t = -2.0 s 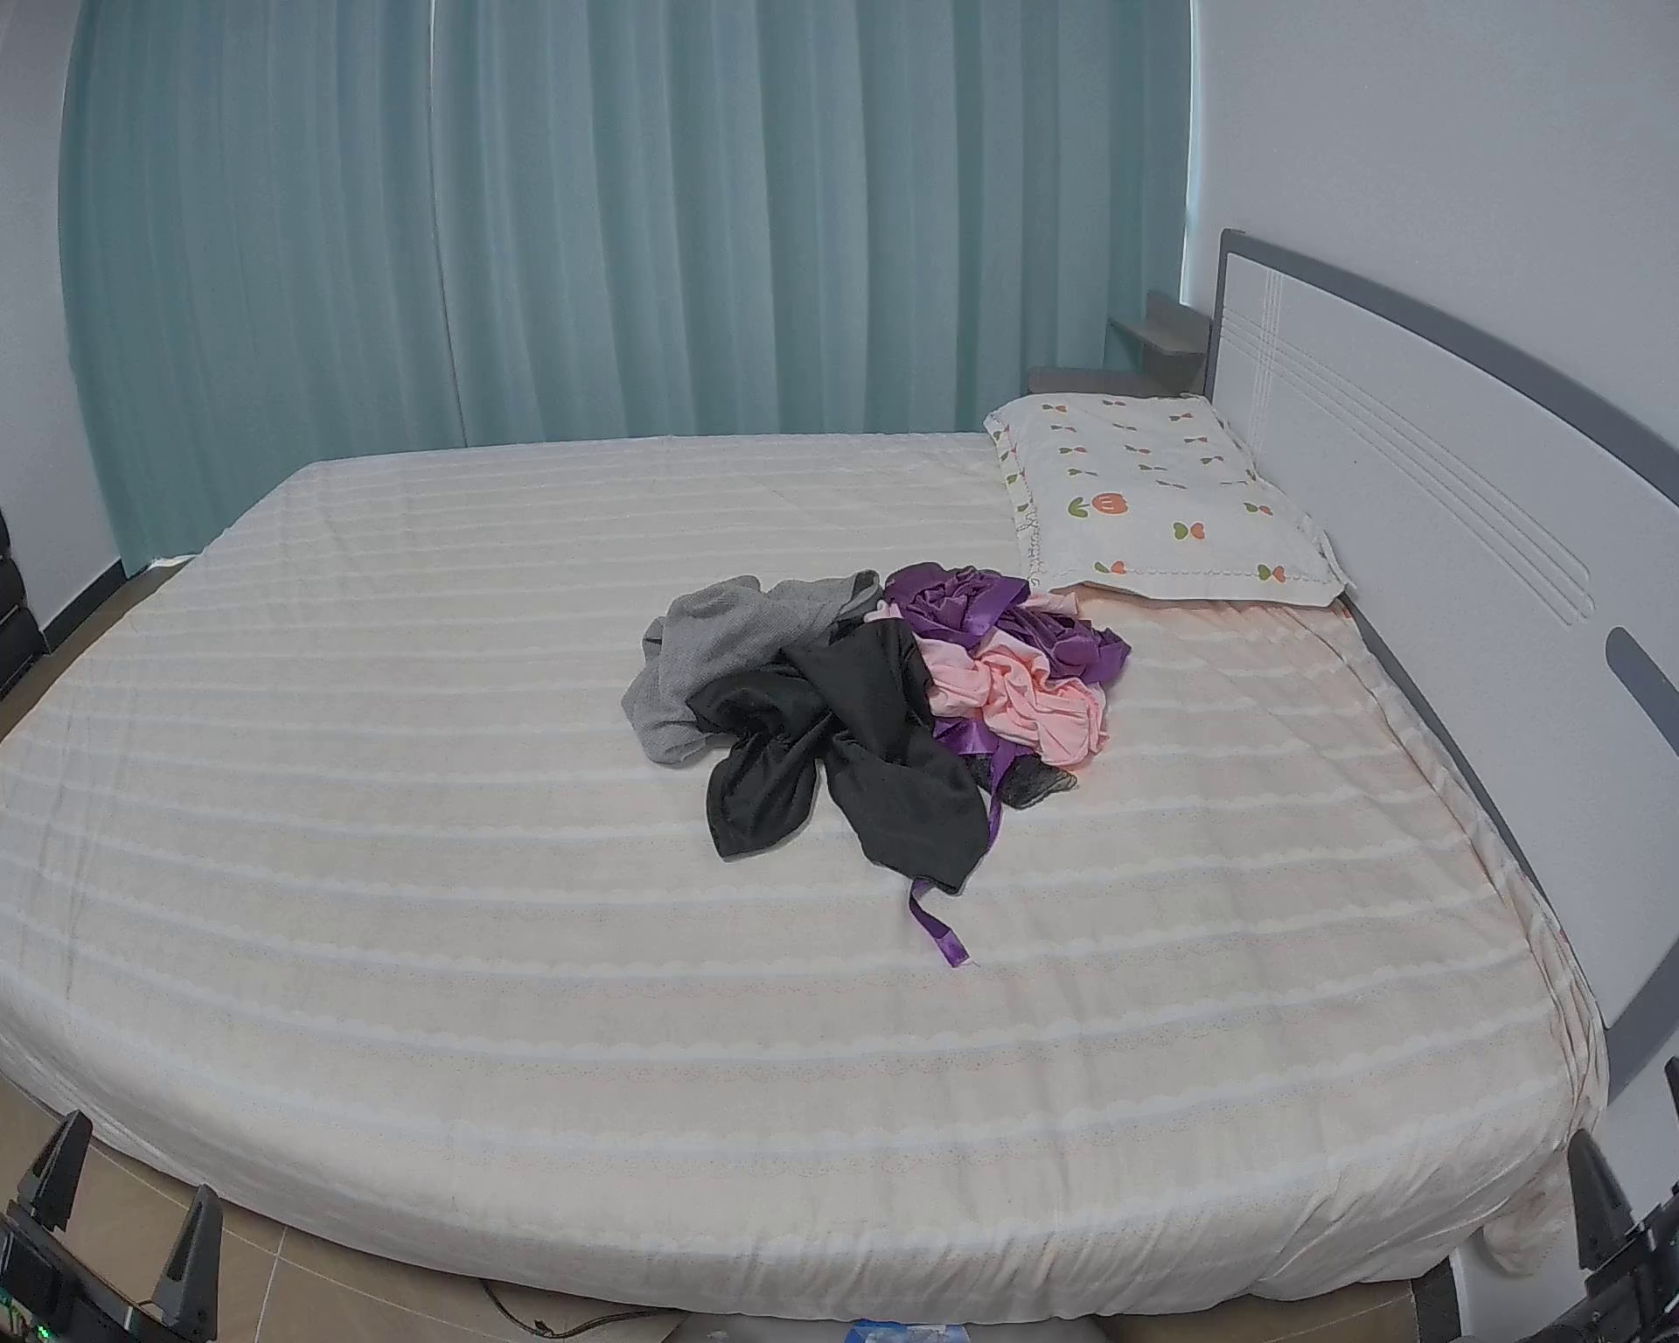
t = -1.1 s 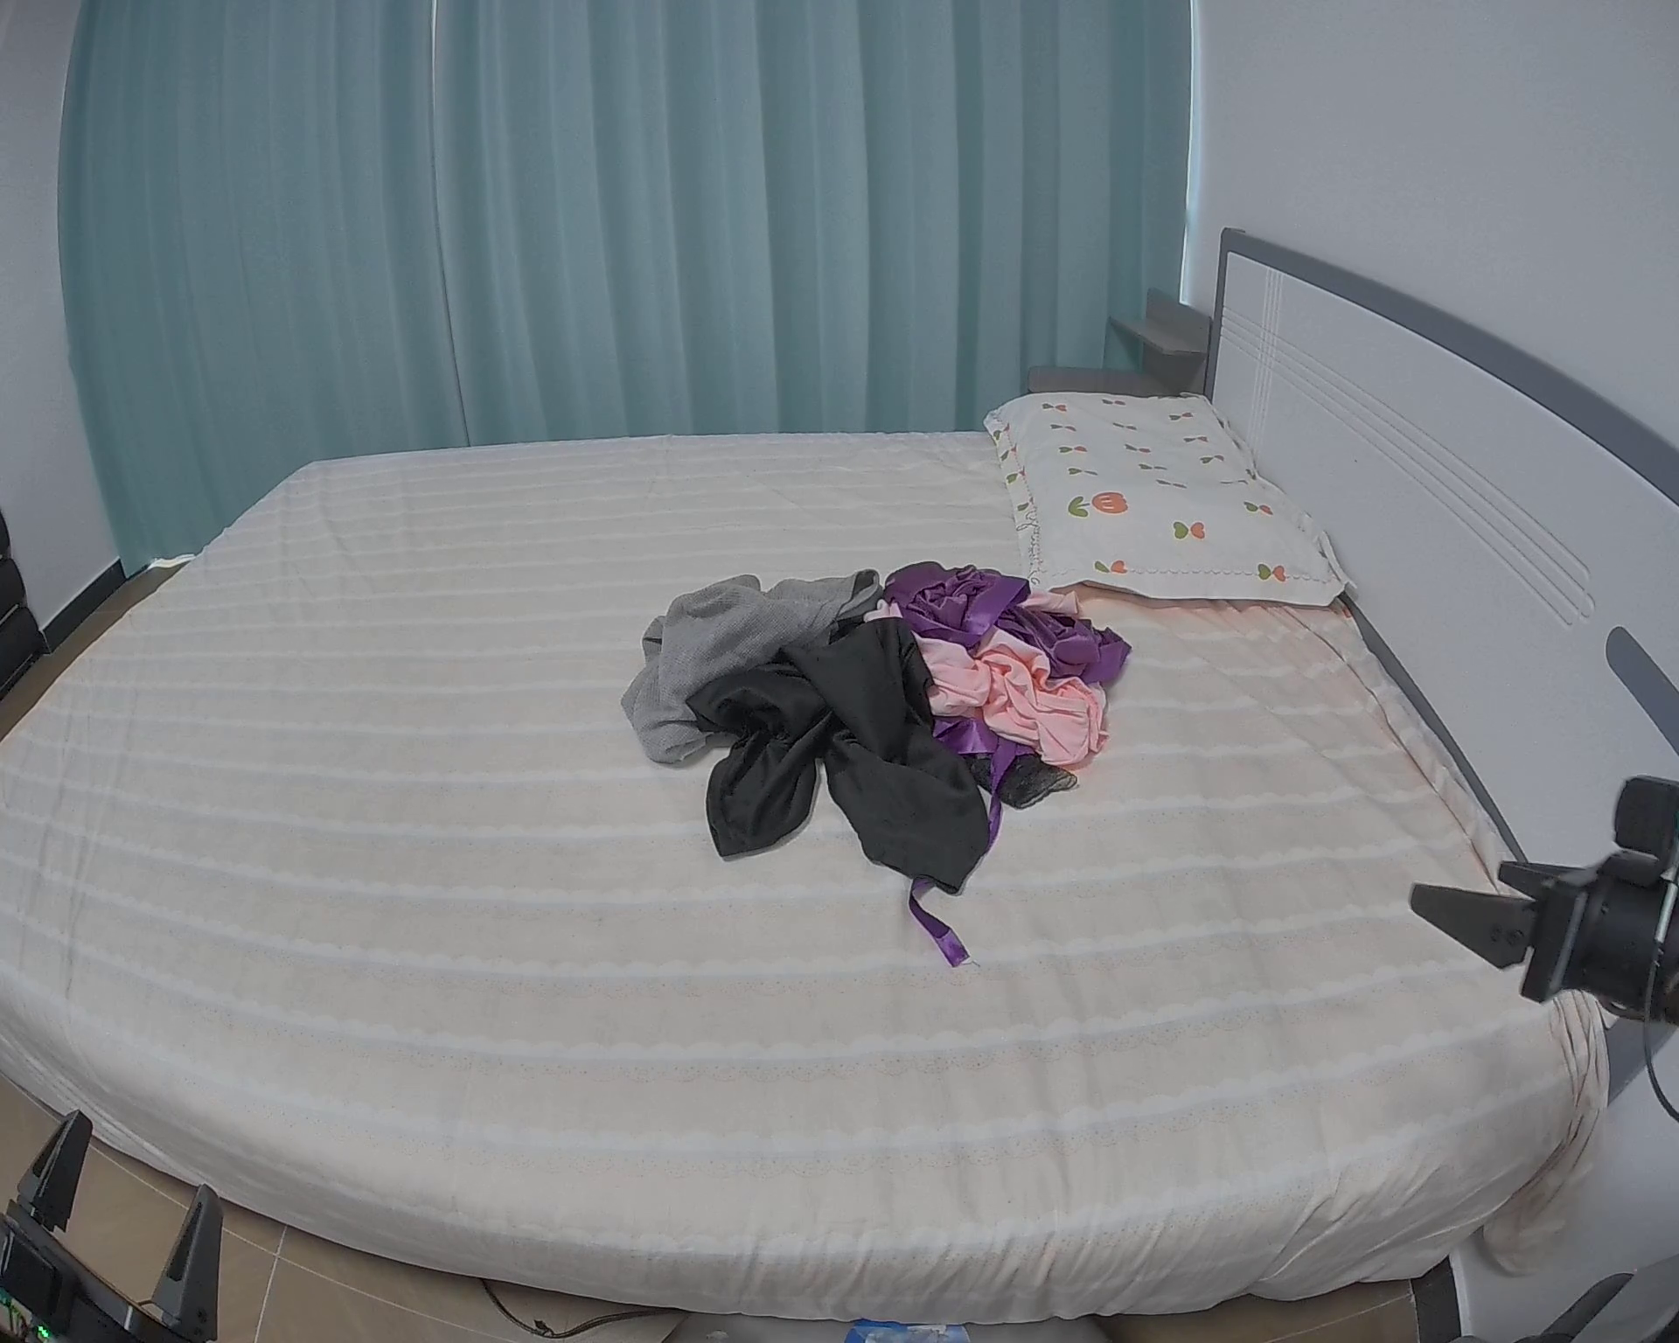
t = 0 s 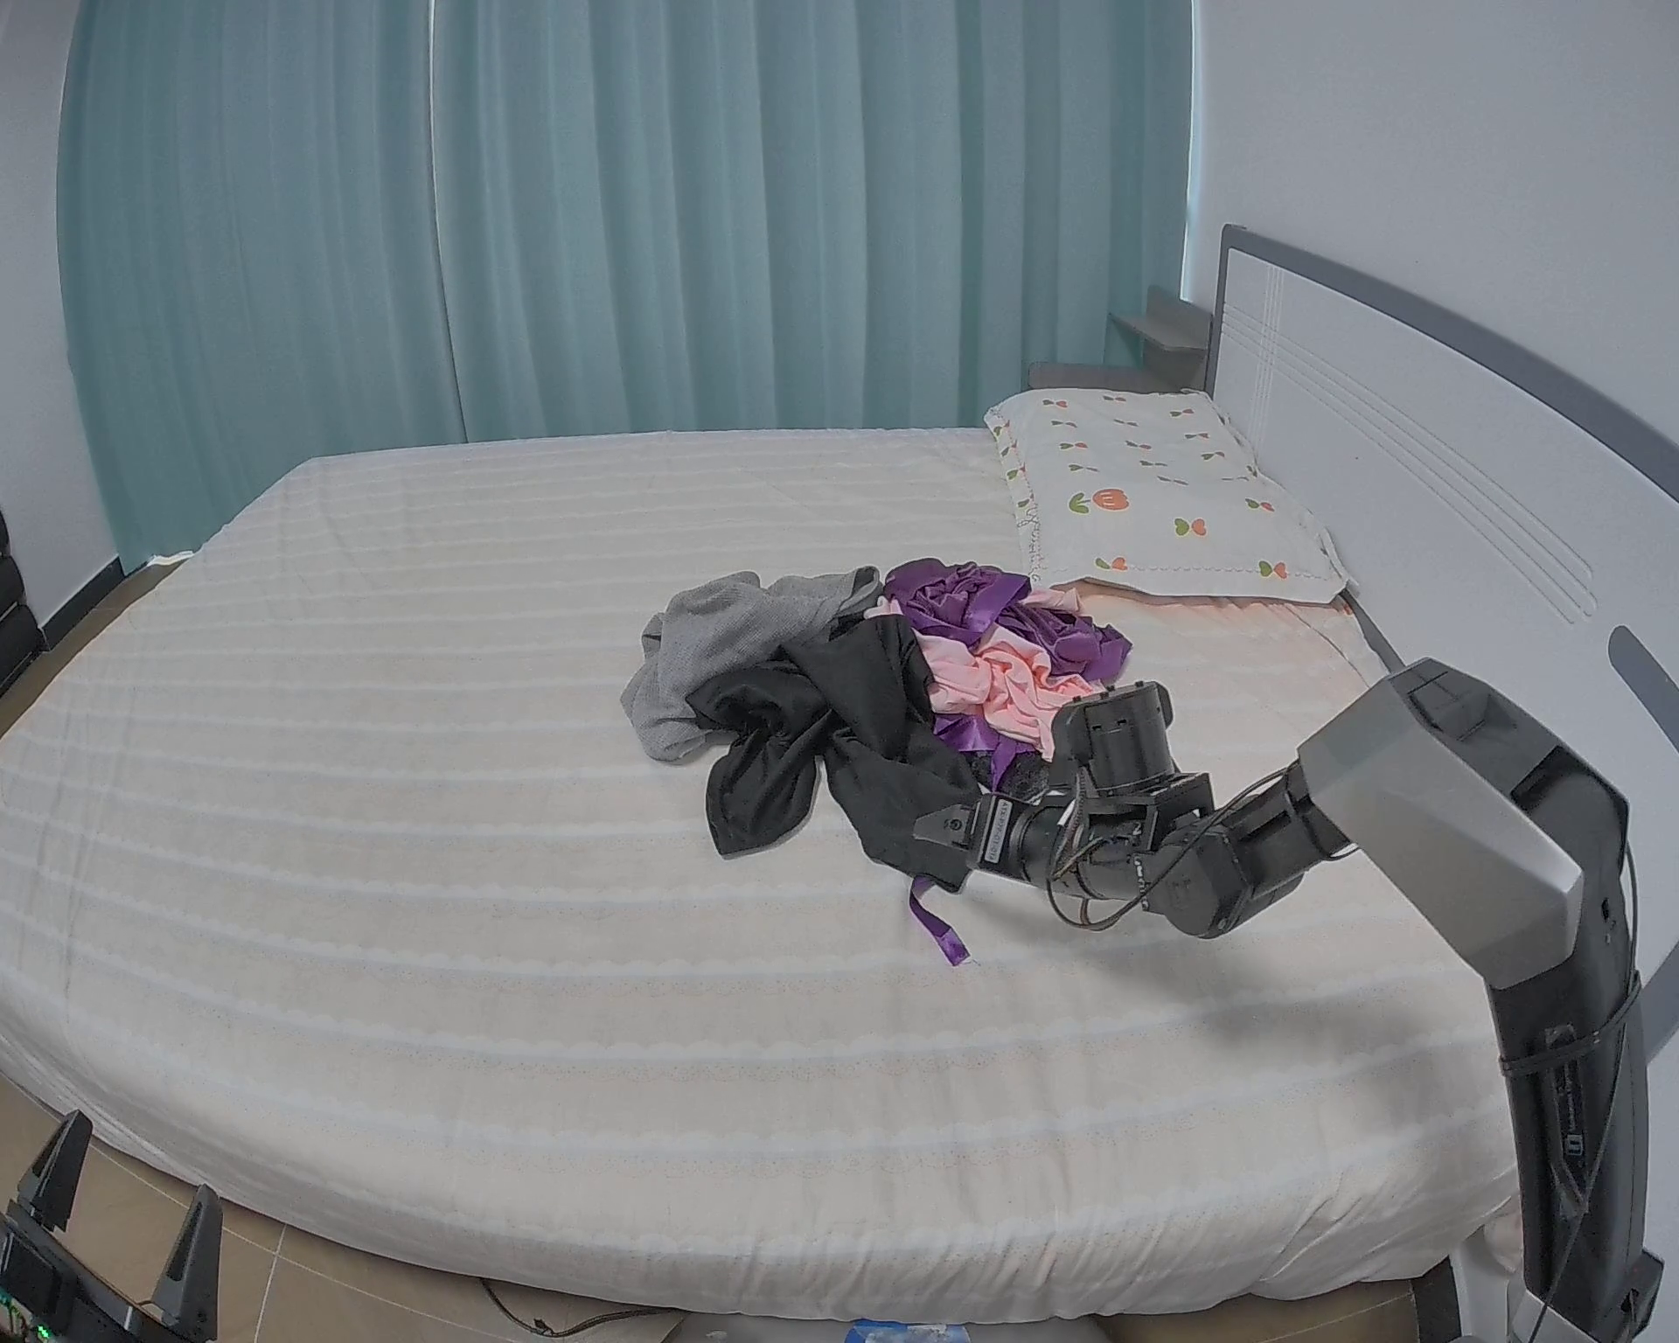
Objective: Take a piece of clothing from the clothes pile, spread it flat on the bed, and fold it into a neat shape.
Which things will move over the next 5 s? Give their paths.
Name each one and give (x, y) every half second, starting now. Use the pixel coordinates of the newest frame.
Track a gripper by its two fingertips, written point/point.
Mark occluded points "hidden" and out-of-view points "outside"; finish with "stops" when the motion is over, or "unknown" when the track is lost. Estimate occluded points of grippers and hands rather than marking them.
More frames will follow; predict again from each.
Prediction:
black T-shirt: (845, 745) (845, 745) (845, 745) (842, 745) (851, 748) (881, 761) (924, 767) (966, 745) (999, 730) (998, 746) (998, 746)
robot's left gripper: (90, 1120)/(211, 1192) (90, 1120)/(211, 1192) (89, 1119)/(211, 1192) (90, 1120)/(211, 1192) (89, 1119)/(211, 1192) (89, 1119)/(211, 1192) (90, 1120)/(211, 1192) (94, 1120)/(215, 1196) (55, 1082)/(160, 1153) (157, 1082)/(280, 1180) (283, 1027)/(406, 1095)
robot's right gripper: (926, 822)/(1022, 853) (892, 826)/(981, 874) (900, 824)/(977, 870) (954, 870)/(959, 873) (1007, 876)/(1012, 879) (1056, 807)/(1060, 811) (1137, 568)/(1141, 571) (1142, 396)/(1146, 402) (1152, 381)/(1155, 387) (1155, 427)/(1159, 432) (1163, 437)/(1167, 442)

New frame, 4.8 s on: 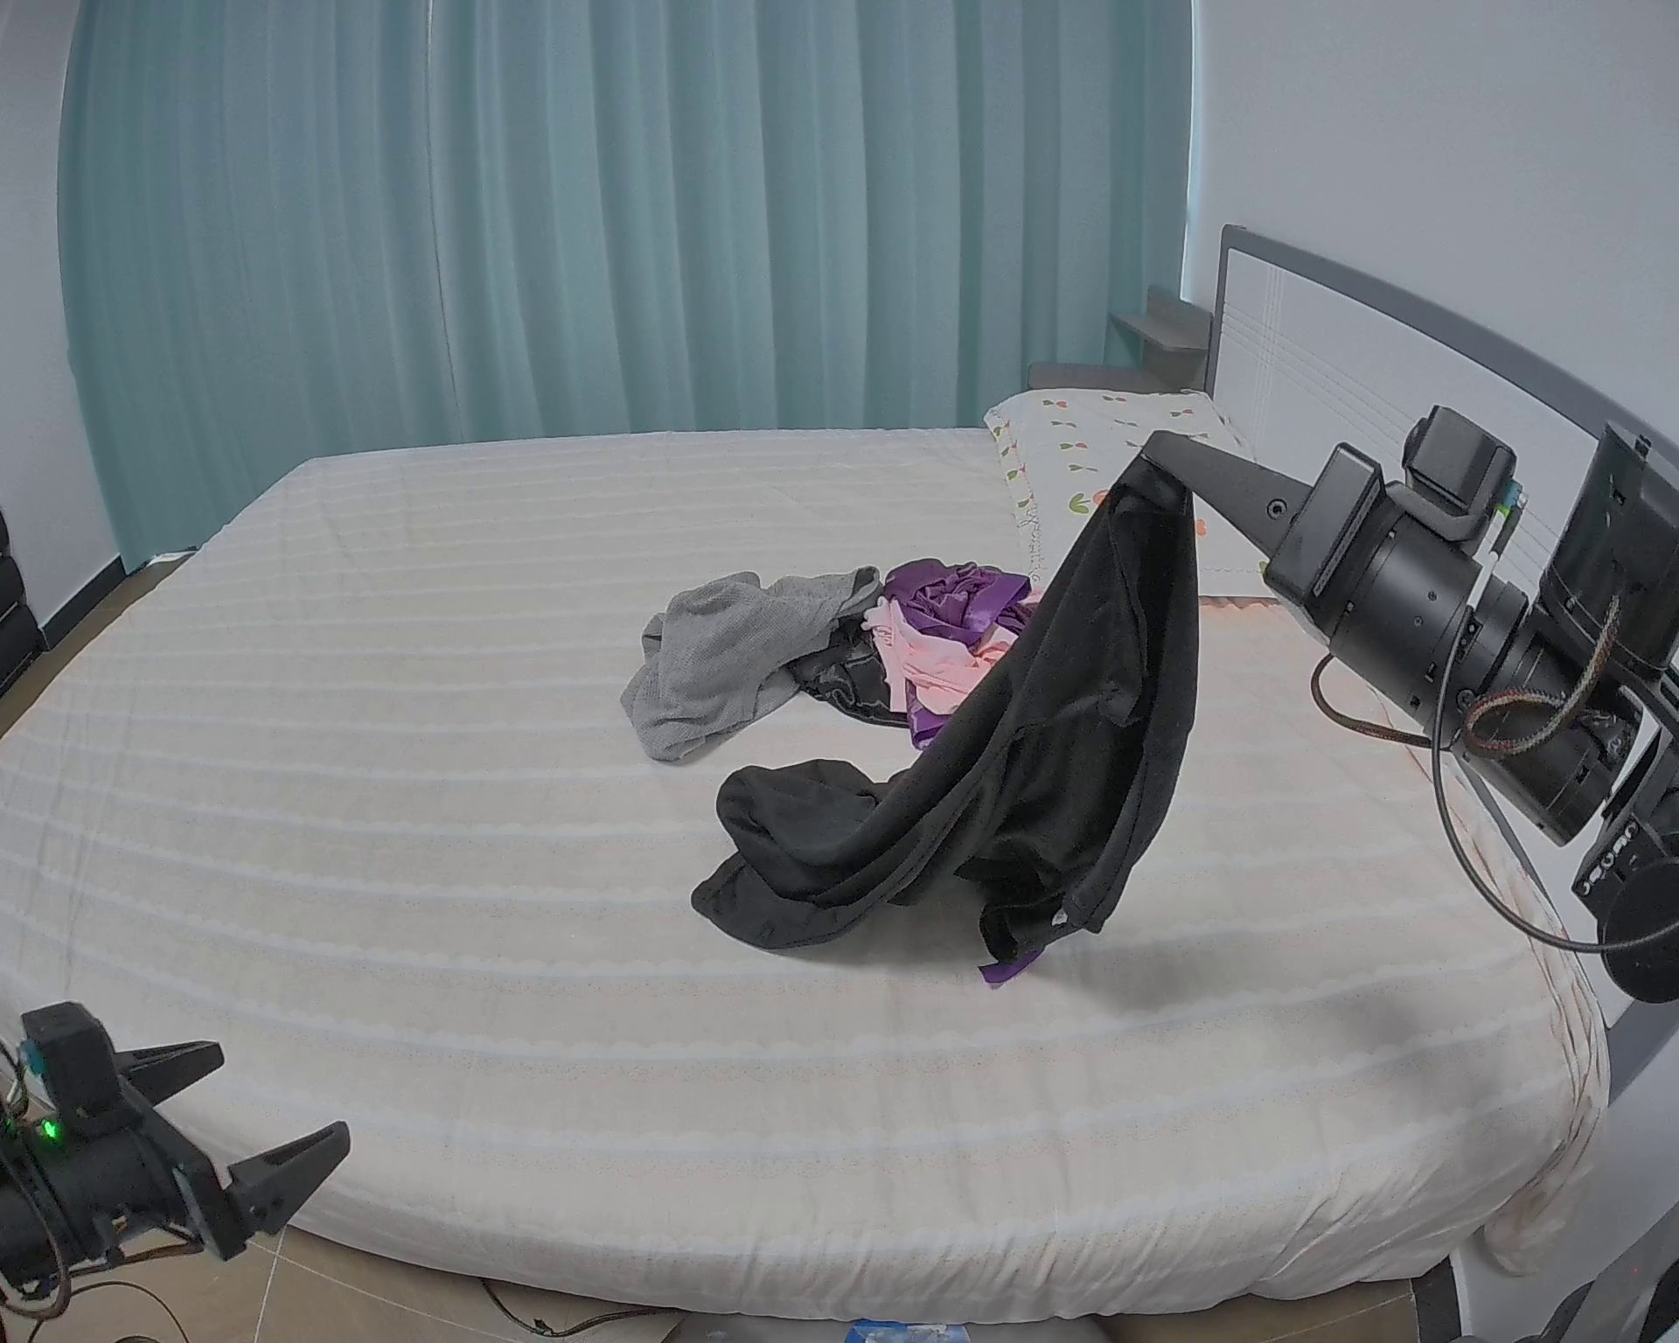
black T-shirt: (997, 755) (1000, 733) (1001, 716) (1000, 712) (996, 718) (987, 729) (978, 740) (936, 826) (903, 882) (900, 871) (915, 873)
robot's left gripper: (221, 1059)/(344, 1138) (408, 1004)/(532, 1058) (616, 948)/(736, 986) (699, 896)/(812, 925) (755, 917)/(762, 918) (698, 843)/(706, 842) (591, 674)/(599, 669) (651, 837)/(658, 832) (663, 921)/(670, 916) (664, 917)/(671, 912) (647, 910)/(654, 905)
robot's right gripper: (1162, 438)/(1166, 443) (1167, 399)/(1171, 405) (1162, 340)/(1165, 346) (1153, 342)/(1157, 348) (1157, 355)/(1162, 360) (1157, 486)/(1162, 490) (1181, 355)/(1186, 360) (1089, 674)/(1094, 678) (1084, 738)/(1088, 742) stops

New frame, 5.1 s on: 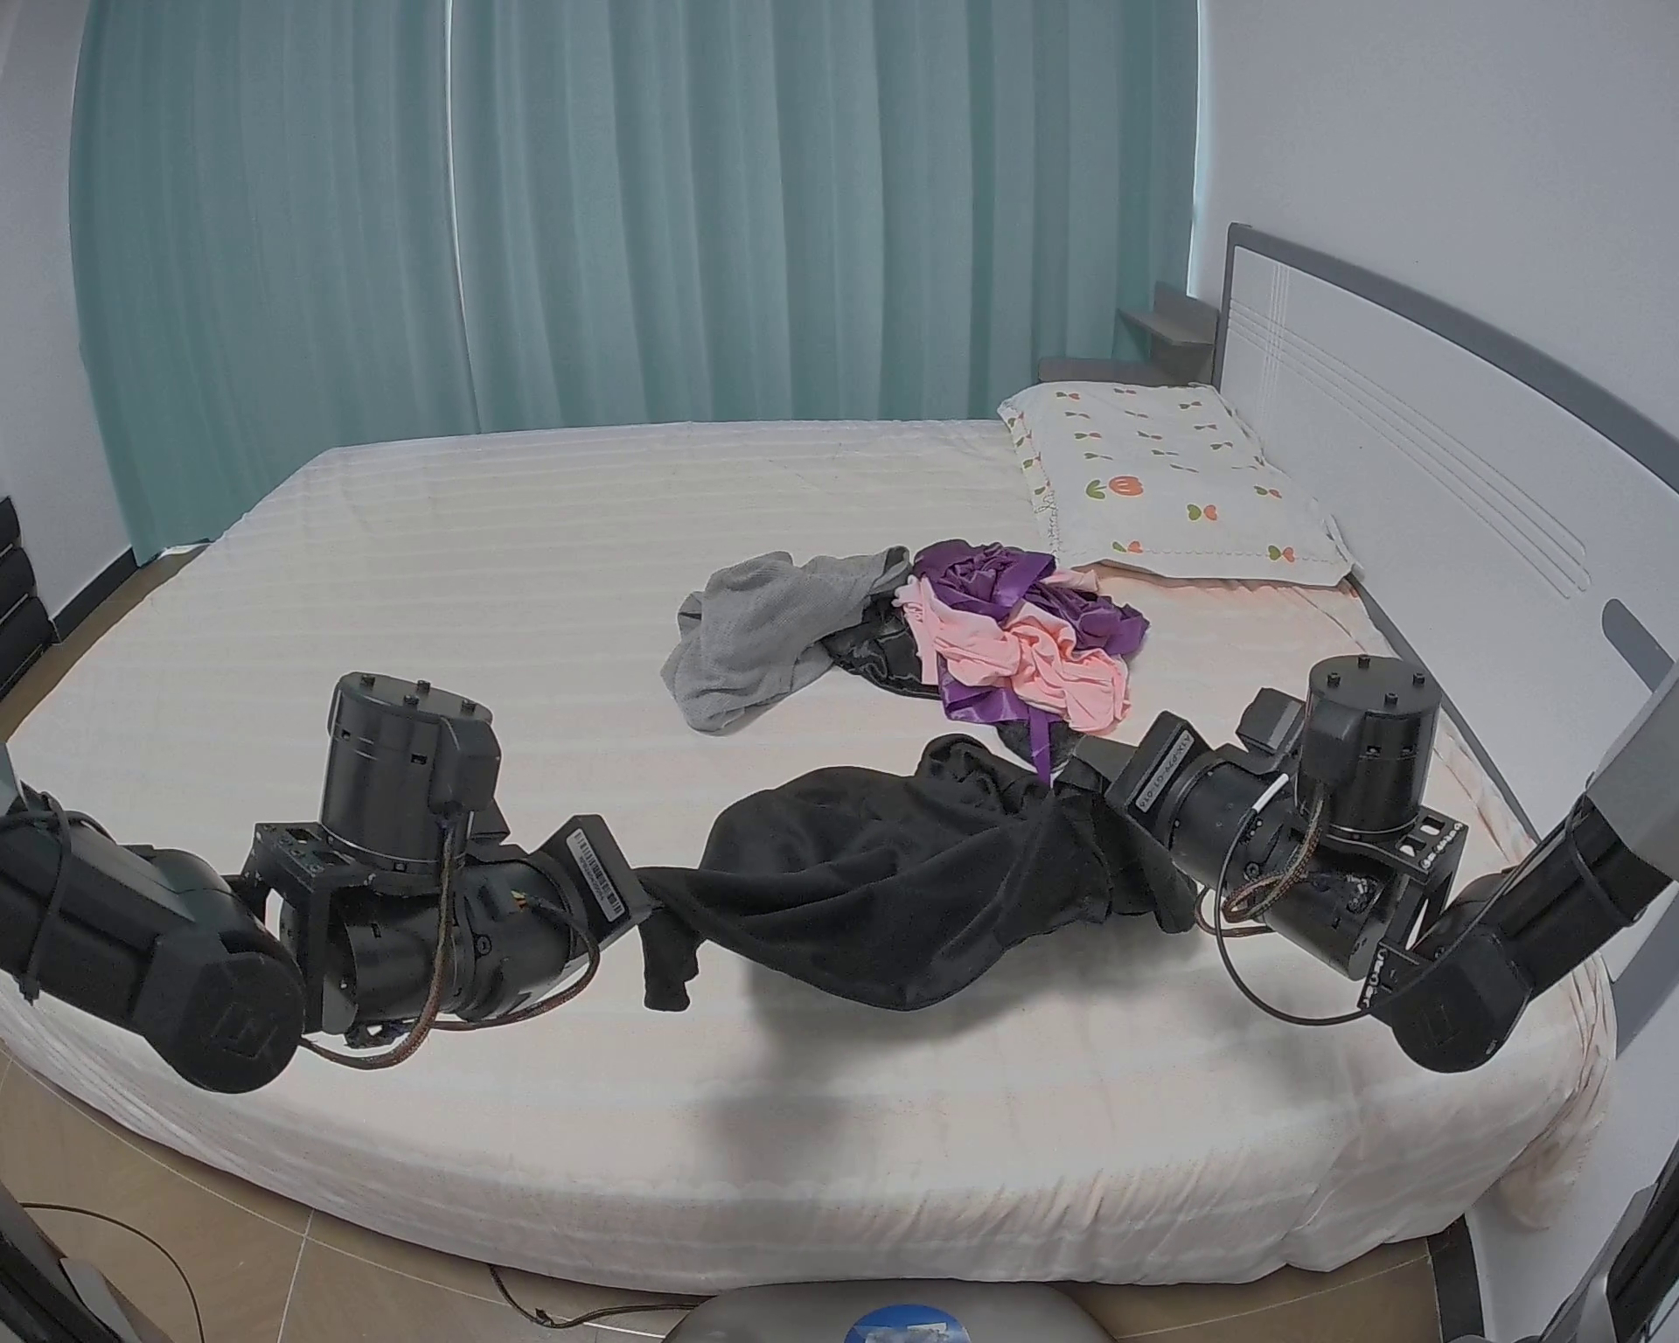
black T-shirt: (918, 873) (956, 878) (976, 889) (989, 902) (997, 915) (1005, 936) (997, 963) (968, 915) (924, 818) (923, 804) (925, 858)
robot's left gripper: (643, 905)/(650, 900) (636, 879)/(643, 873) (633, 871)/(640, 865) (629, 864)/(635, 858) (632, 869)/(638, 863) (621, 895)/(627, 889) (605, 909)/(611, 903) (545, 905)/(552, 899) (377, 735)/(382, 727) (406, 526)/(411, 516) (512, 556)/(519, 548)
robot's right gripper: (1088, 741)/(1092, 746) (1109, 707)/(1113, 712) (1120, 700)/(1124, 704) (1122, 690)/(1127, 695) (1110, 693)/(1114, 697) (1115, 699)/(1119, 703) (1178, 733)/(1183, 737) (1295, 720)/(1299, 725) (1540, 411)/(1541, 420) (1486, 249)/(1489, 258) (1322, 307)/(1326, 314)

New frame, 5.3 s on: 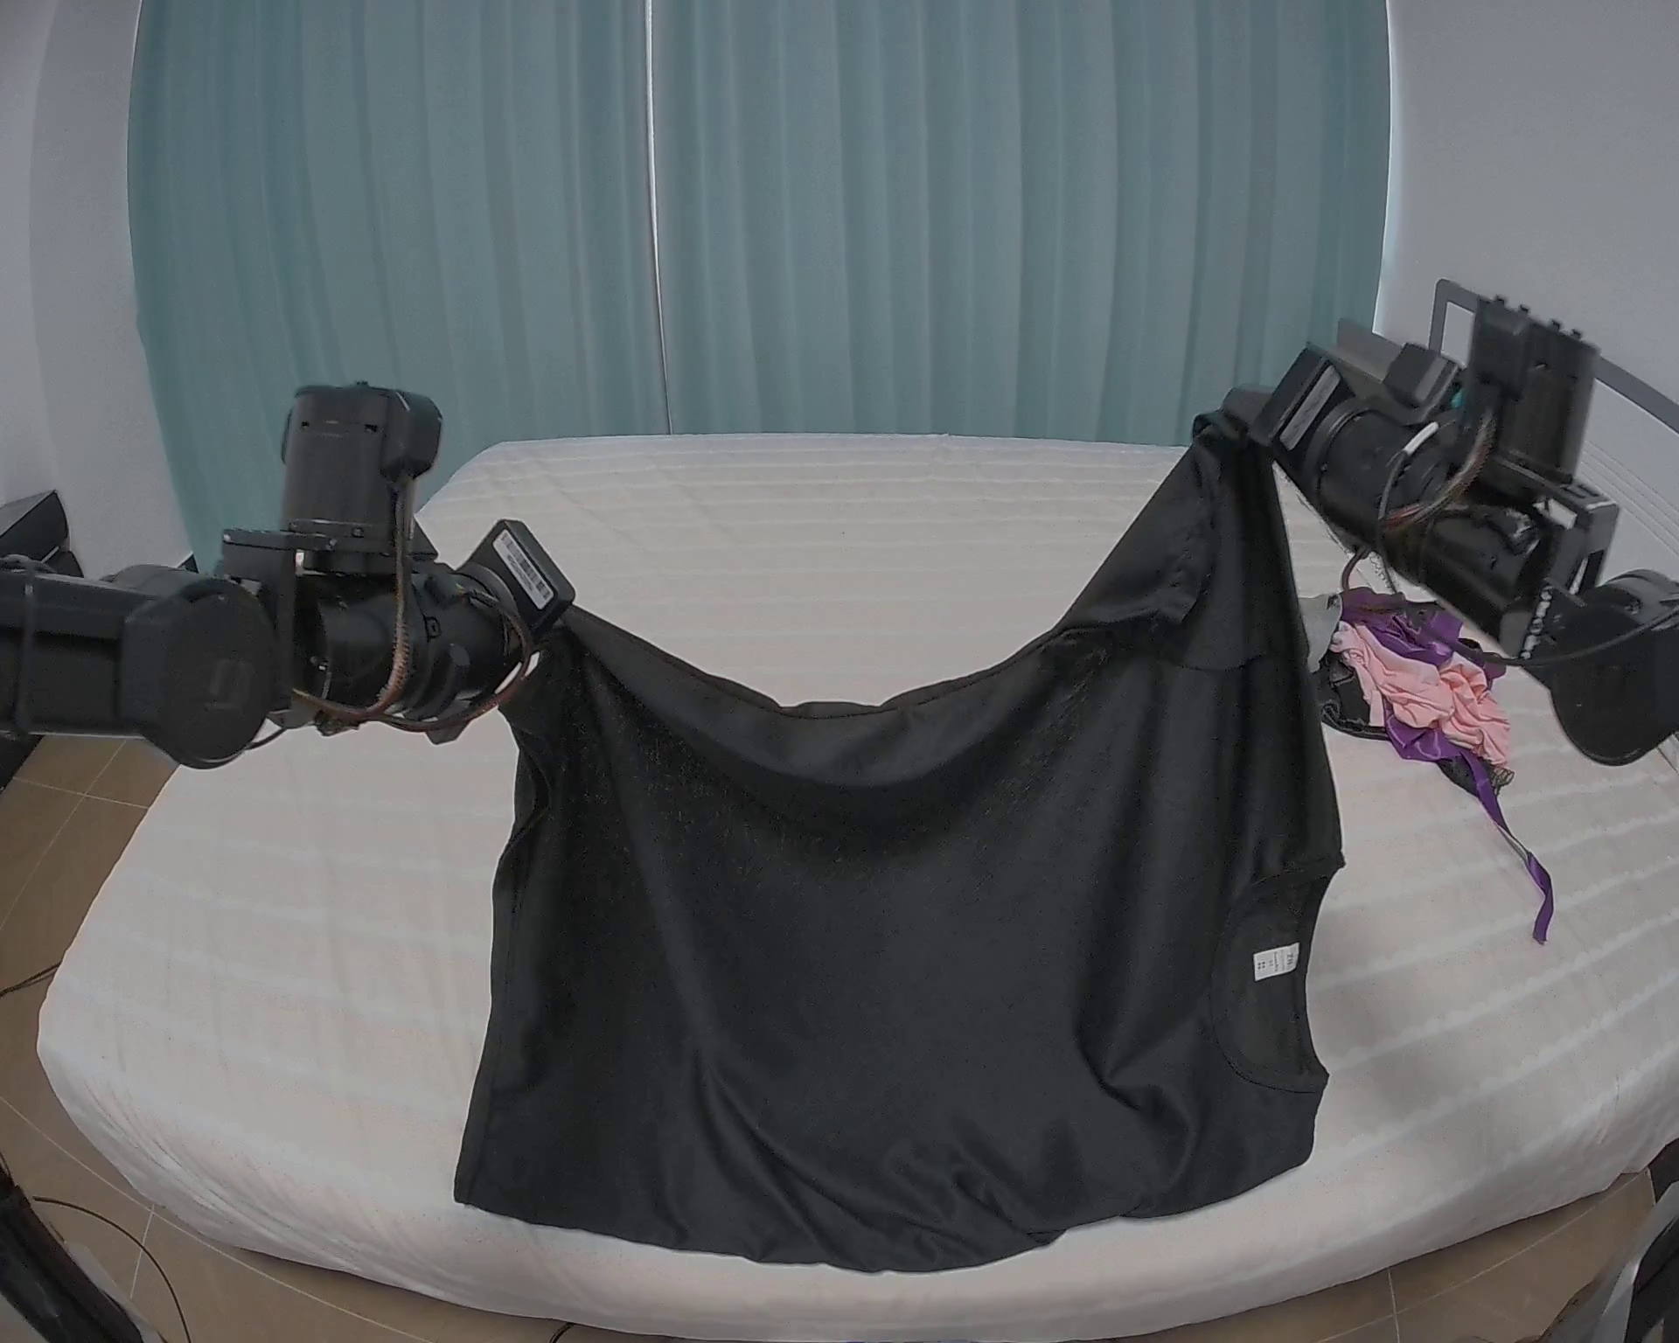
black T-shirt: (916, 926) (876, 1012) (865, 1021) (858, 1029) (858, 1031) (858, 1031) (858, 1031) (859, 1028) (860, 1026) (860, 1023) (862, 1012)
robot's left gripper: (558, 637)/(563, 630) (616, 757)/(621, 751) (590, 856)/(672, 771) (520, 868)/(592, 786) (530, 917)/(604, 834) (538, 930)/(609, 844) (533, 964)/(588, 864) (526, 979)/(579, 876) stops
robot's right gripper: (1234, 402)/(1240, 408) (1137, 605)/(1142, 608) (1075, 709)/(1160, 760) (1146, 723)/(1211, 793) (1177, 777)/(1240, 847) (1157, 805)/(1226, 869) (1116, 821)/(1187, 882) (1138, 812)/(1143, 816) (1133, 657)/(1137, 662) (1086, 692)/(1145, 748) (1114, 771)/(1185, 834)

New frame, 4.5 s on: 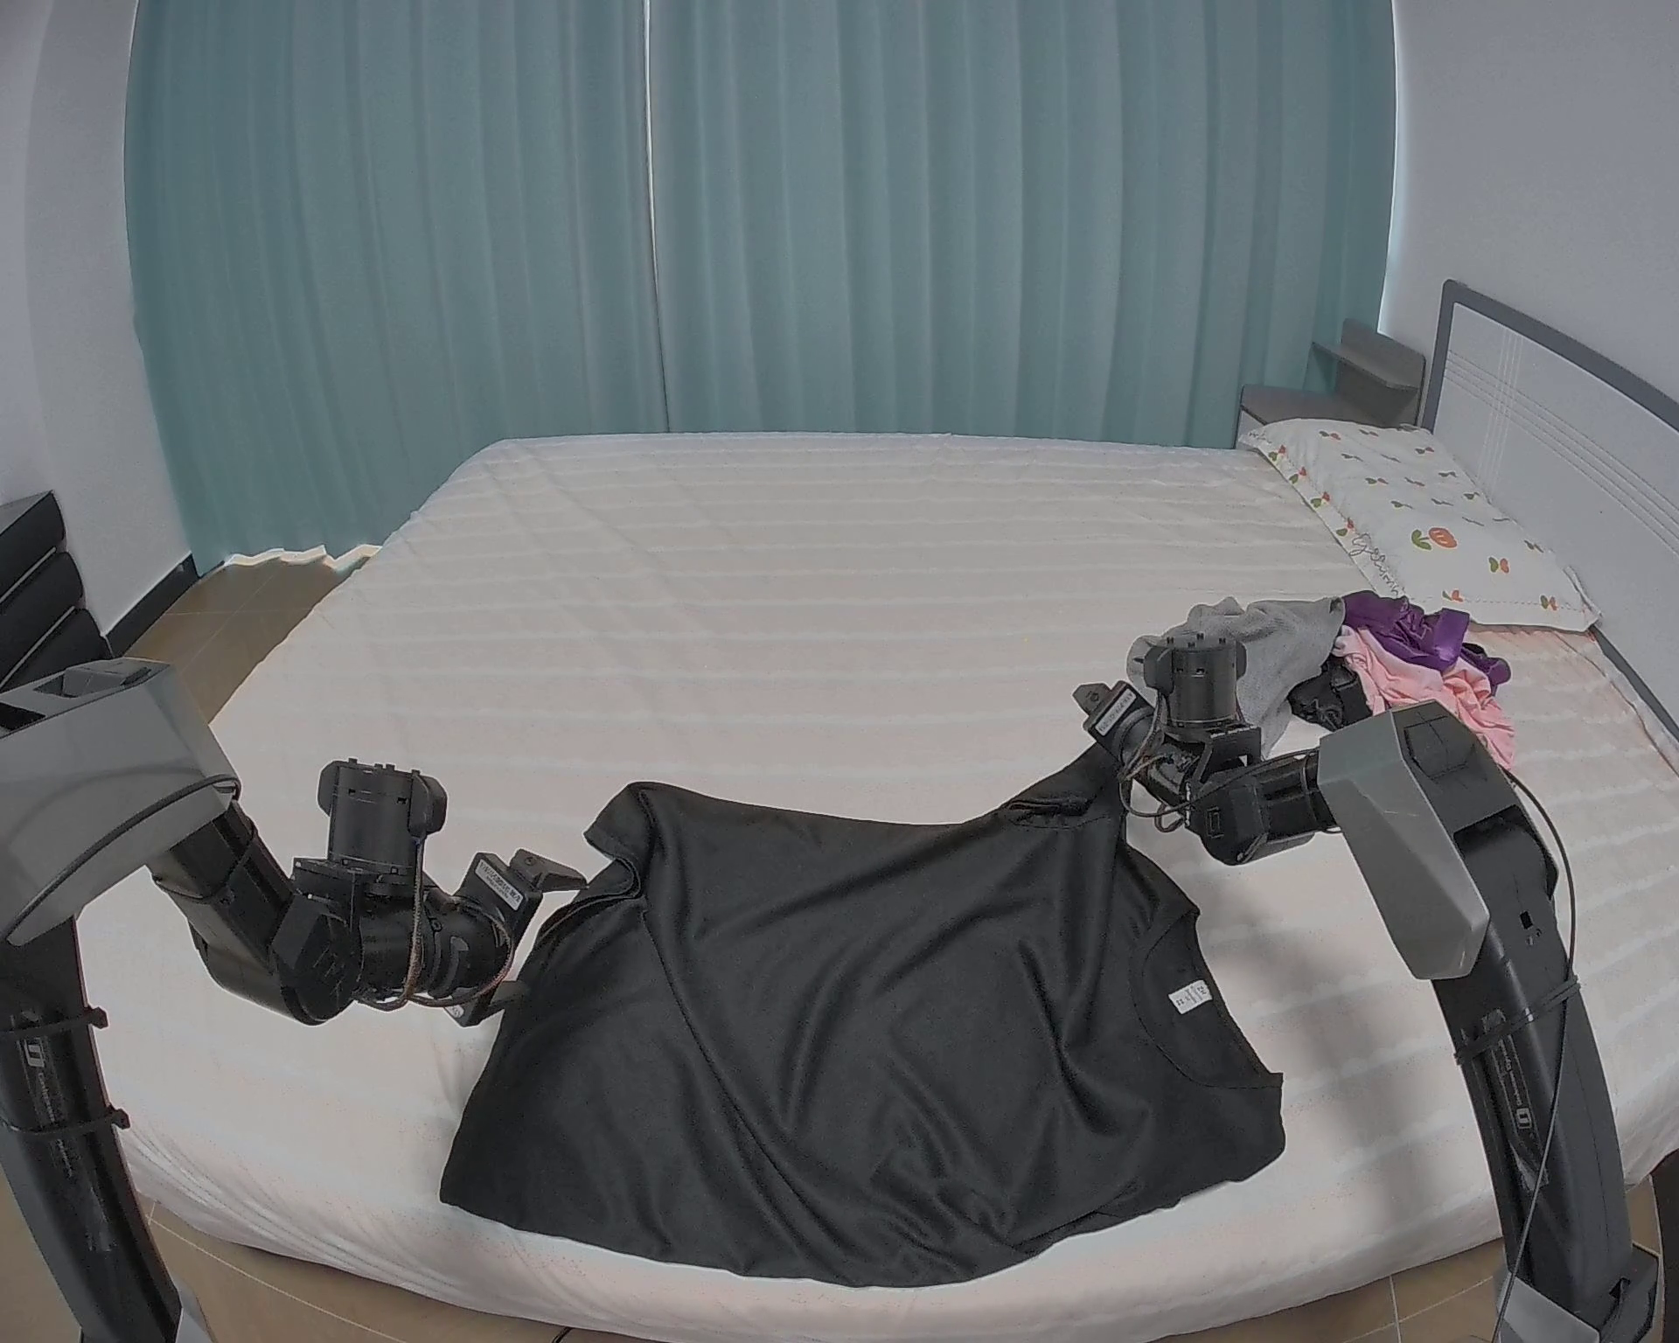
black T-shirt: (860, 1023) (862, 1012) (863, 1001) (858, 992) (845, 987) (832, 982) (825, 969) (828, 946) stops
robot's left gripper: (526, 988)/(581, 887) (526, 992)/(580, 889) (514, 1029)/(570, 926) (494, 1085)/(549, 982) (492, 1082)/(547, 978) (469, 1102)/(534, 1008) (465, 1110)/(530, 1016) (436, 1115)/(509, 1031) (438, 1094)/(510, 1016) (445, 1082)/(485, 1040) (452, 1048)/(457, 1044)
robot's right gripper: (1086, 692)/(1145, 748) (1114, 771)/(1185, 834) (1163, 880)/(1231, 949) (1186, 923)/(1249, 997) (1185, 926)/(1249, 1000) (1185, 921)/(1248, 995) (1176, 932)/(1241, 1004) (1169, 941)/(1235, 1012) (1163, 947)/(1230, 1017) (1160, 961)/(1230, 1028) (1144, 1011)/(1223, 1064)

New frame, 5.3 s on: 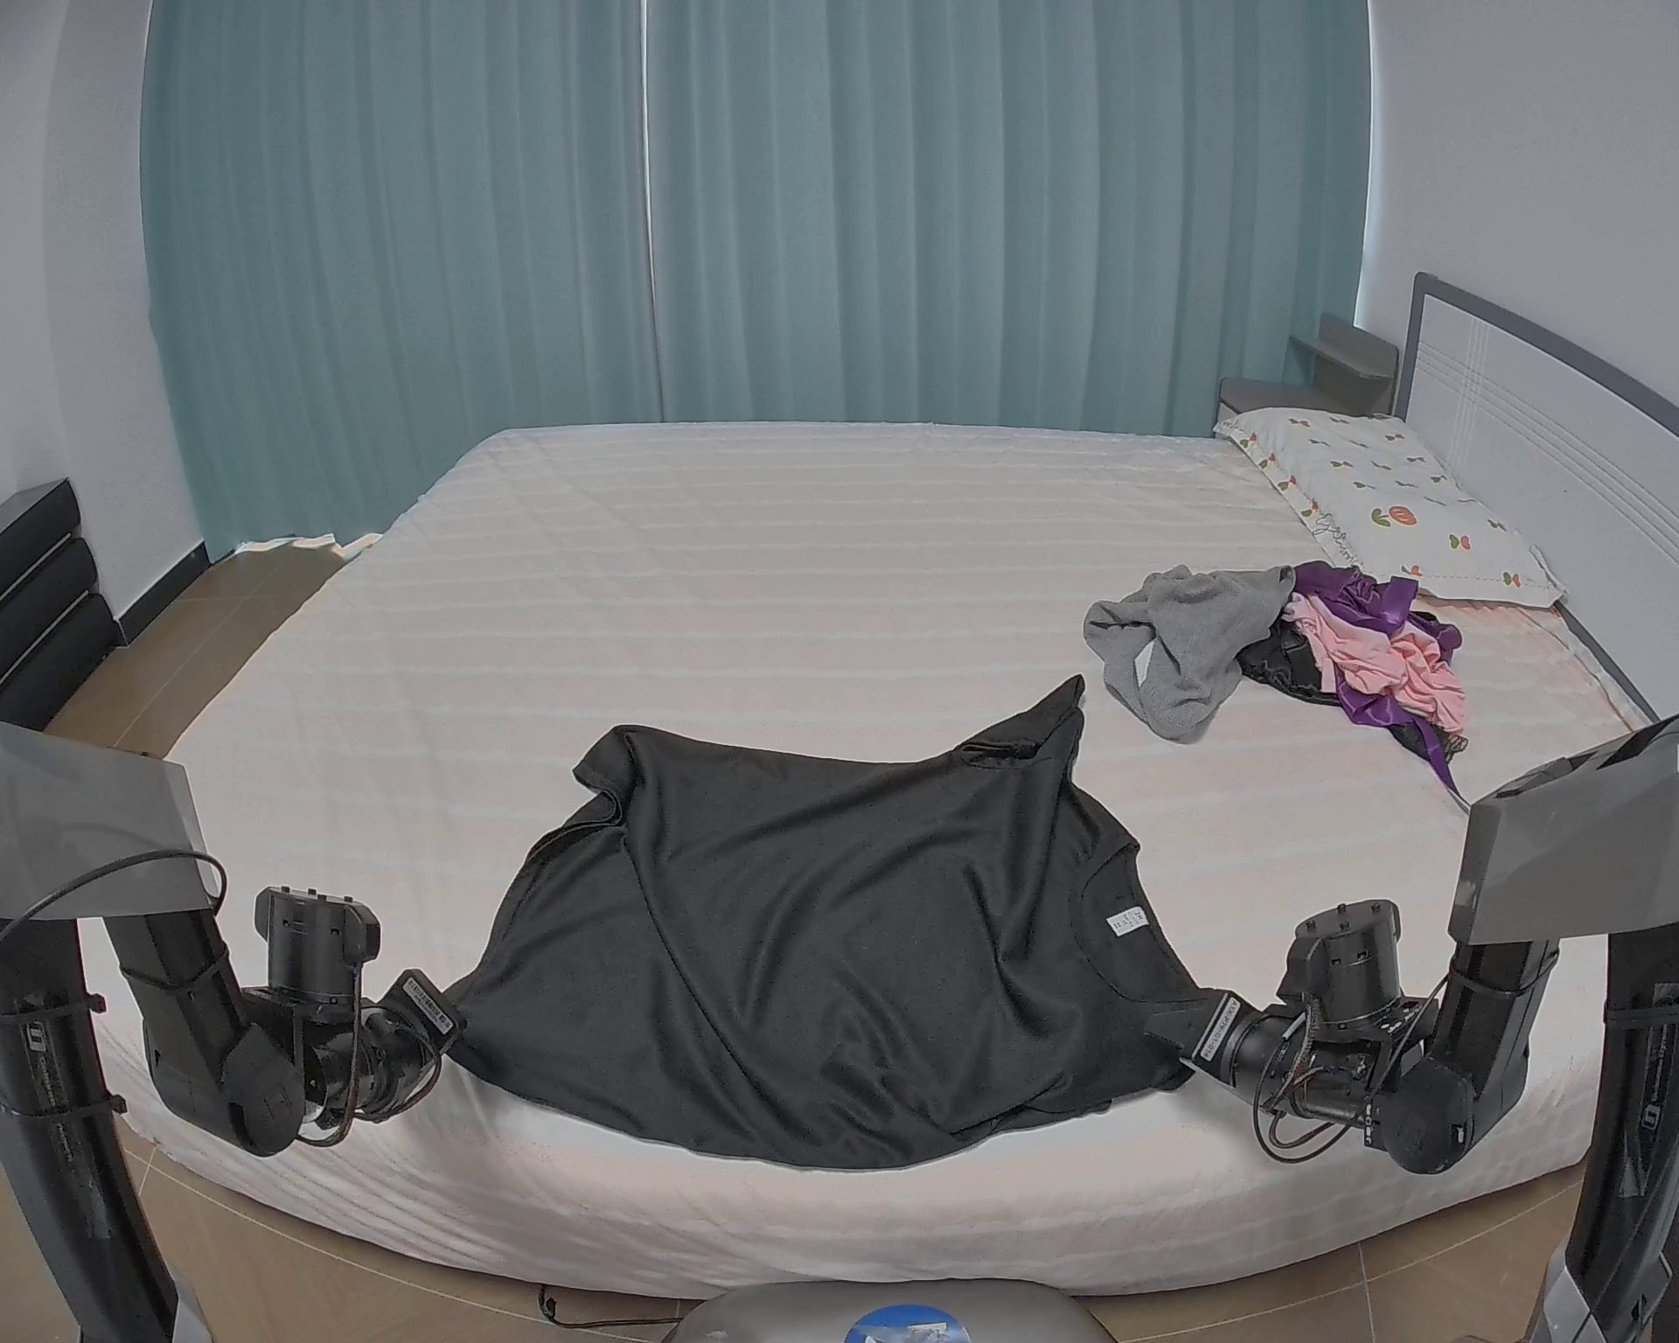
black T-shirt: (826, 939) (815, 926) (810, 904) (808, 903) (808, 905) (808, 905) (808, 905) (808, 905) (829, 923) (845, 963) (845, 978)
robot's left gripper: (446, 1037)/(450, 1032) (422, 988)/(427, 982) (408, 965)/(411, 959) (420, 993)/(423, 987) (426, 1016)/(429, 1010) (426, 1023)/(430, 1018) (427, 1025)/(431, 1019) (429, 1028)/(432, 1023) (437, 1060)/(441, 1056) (440, 1113)/(445, 1109) (458, 1146)/(464, 1144)
robot's right gripper: (1155, 1020)/(1199, 1050) (1174, 930)/(1178, 933) (1137, 806)/(1140, 811) (1091, 806)/(1100, 815) (1075, 802)/(1148, 869) (1079, 935)/(1163, 994) (1040, 973)/(1126, 1029) (1088, 1019)/(1093, 1022) (1164, 1078)/(1169, 1080) (1251, 1175)/(1256, 1176) (1203, 1191)/(1285, 1197)

